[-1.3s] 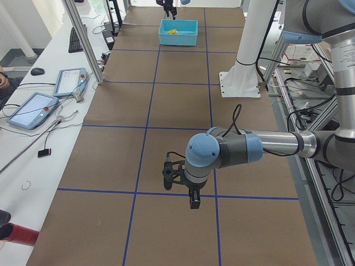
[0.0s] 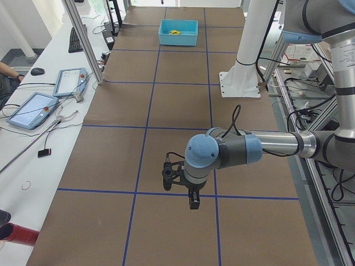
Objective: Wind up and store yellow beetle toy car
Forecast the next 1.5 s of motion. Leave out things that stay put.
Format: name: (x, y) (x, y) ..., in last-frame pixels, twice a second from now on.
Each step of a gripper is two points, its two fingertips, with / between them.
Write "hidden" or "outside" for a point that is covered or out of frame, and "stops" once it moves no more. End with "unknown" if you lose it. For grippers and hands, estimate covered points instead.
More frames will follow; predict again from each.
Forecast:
robot's left gripper: (192, 203)/(191, 181) (190, 205)/(189, 182) (177, 202)/(180, 180) (170, 200)/(174, 180)

